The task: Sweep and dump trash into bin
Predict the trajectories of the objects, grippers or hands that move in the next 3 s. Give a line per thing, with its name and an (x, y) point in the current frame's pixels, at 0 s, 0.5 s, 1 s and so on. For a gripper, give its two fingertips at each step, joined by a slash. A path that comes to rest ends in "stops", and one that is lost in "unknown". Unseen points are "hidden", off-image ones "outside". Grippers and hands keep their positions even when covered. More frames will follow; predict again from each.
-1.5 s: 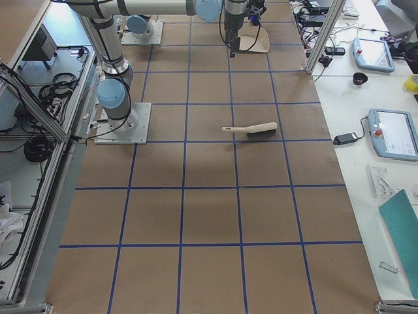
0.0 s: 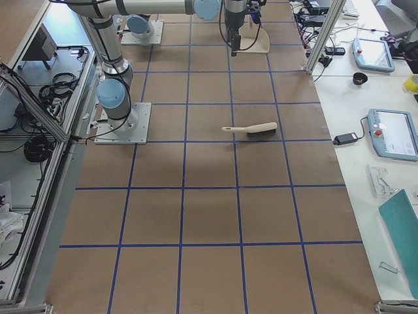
robot's left gripper: (246, 11)/(257, 12) outside outside outside outside outside outside

